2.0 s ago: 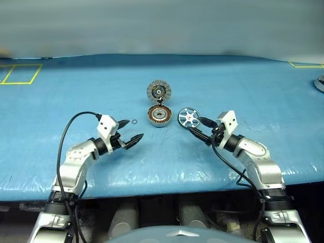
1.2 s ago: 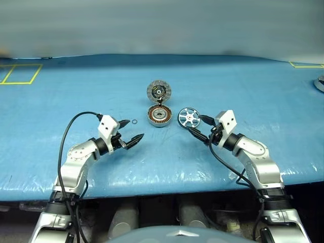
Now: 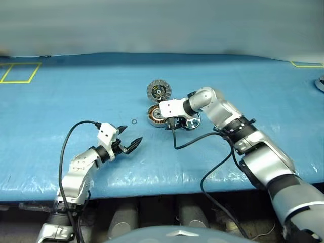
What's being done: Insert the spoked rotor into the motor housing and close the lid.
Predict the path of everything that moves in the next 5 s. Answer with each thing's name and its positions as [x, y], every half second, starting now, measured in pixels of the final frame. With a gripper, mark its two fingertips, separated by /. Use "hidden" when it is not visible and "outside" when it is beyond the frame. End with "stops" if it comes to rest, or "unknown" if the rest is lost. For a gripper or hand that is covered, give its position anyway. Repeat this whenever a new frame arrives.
motor housing with copper coils: [159, 115] [159, 115] [159, 115] [164, 130] [155, 141] [147, 144] [139, 147] stops
round grey motor lid: [159, 92] [159, 92] [159, 92] [165, 104] [157, 115] [149, 117] [141, 119] stops
left gripper: [128, 126]/[142, 137] [124, 128]/[140, 138] [121, 127]/[137, 137] [118, 127]/[135, 137] [111, 130]/[128, 139] [109, 130]/[125, 139] [106, 129]/[124, 139] [107, 119]/[124, 130] [118, 116]/[132, 128] [130, 114]/[139, 127] [131, 119]/[134, 124]
right gripper: [164, 116]/[165, 128] [160, 116]/[162, 130] [160, 117]/[162, 127] [167, 132]/[167, 143] [157, 144]/[158, 156] [149, 143]/[147, 161] [141, 140]/[137, 165] [145, 124]/[139, 146] [178, 119]/[166, 135] [179, 118]/[167, 134] [181, 112]/[169, 129]

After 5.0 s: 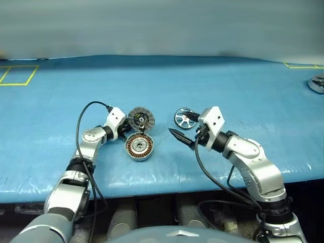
small dark washer: hidden hidden hidden [140, 131] [142, 136] [141, 140] [140, 144] [140, 144] hidden hidden [140, 144]
left gripper: [131, 119]/[134, 124] [134, 122]/[136, 127] [137, 125]/[138, 130] [140, 128]/[141, 134] [142, 131]/[144, 139] [143, 133]/[146, 144] [144, 133]/[147, 146] [147, 134]/[148, 137] [148, 142]/[149, 144] [145, 136]/[146, 138] [142, 129]/[143, 131]
right gripper: [181, 112]/[169, 129] [182, 118]/[170, 134] [182, 125]/[171, 140] [182, 131]/[172, 146] [181, 133]/[171, 148] [182, 134]/[171, 148] [182, 135]/[171, 149] [181, 134]/[170, 148] [181, 133]/[170, 148] [181, 132]/[170, 147] [180, 130]/[170, 145]

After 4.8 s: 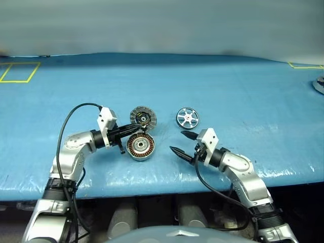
left gripper: [141, 125]/[142, 127] [143, 135]/[144, 137] [143, 139]/[144, 141] [143, 141]/[144, 143] [143, 142]/[143, 144] [141, 137]/[142, 139] [140, 135]/[140, 137] [138, 135]/[139, 137] [135, 136]/[136, 138] [133, 136]/[134, 138] [132, 136]/[133, 138]
right gripper: [180, 132]/[170, 146] [181, 128]/[170, 143] [180, 127]/[169, 141] [181, 127]/[170, 141] [181, 127]/[170, 142] [181, 126]/[170, 140] [195, 114]/[181, 127] [196, 112]/[184, 126] [192, 113]/[182, 128] [190, 115]/[184, 126] [189, 118]/[186, 122]

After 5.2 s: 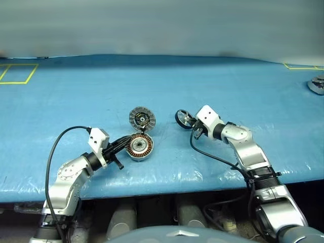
spoked rotor: [185, 119] [180, 125] [182, 127] [185, 124] [180, 122] [164, 128] stops
right gripper: [189, 119]/[187, 121] [188, 120]/[181, 131] [189, 122]/[181, 132] [191, 124]/[187, 127] [194, 107]/[185, 119] [185, 112]/[178, 126] [177, 119]/[170, 132] [169, 127]/[161, 140] [168, 127]/[160, 139] [168, 127]/[159, 138] [168, 127]/[159, 136]

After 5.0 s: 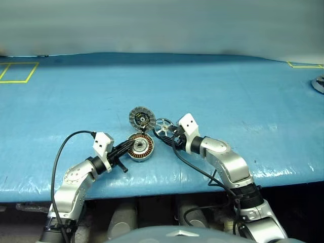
spoked rotor: [164, 129] [164, 129] [167, 128] [185, 125] [168, 130] [154, 135] [151, 139] [147, 143] [145, 143] [143, 142] [141, 141]
left gripper: [134, 139]/[135, 141] [135, 139]/[136, 141] [134, 139]/[135, 141] [135, 139]/[136, 141] [130, 136]/[131, 137] [127, 135]/[128, 137] [126, 137]/[127, 138] stops
right gripper: [168, 127]/[159, 136] [168, 128]/[161, 136] [171, 127]/[164, 134] [187, 125]/[183, 129] [171, 130]/[168, 137] [160, 133]/[156, 142] [156, 136]/[152, 146] [152, 139]/[148, 149] [151, 139]/[147, 151] [150, 140]/[146, 153] [148, 140]/[144, 154]

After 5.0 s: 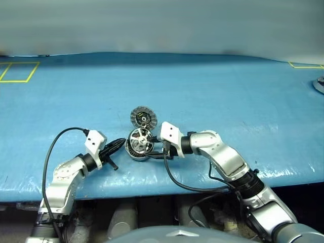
right gripper: [148, 140]/[144, 154] [149, 132]/[145, 149] [143, 127]/[137, 143] [144, 131]/[136, 147] [138, 134]/[136, 141] [138, 134]/[136, 141] [140, 136]/[138, 143] [142, 135]/[137, 143] [143, 134]/[137, 144] [165, 128]/[164, 130] [145, 132]/[144, 134]

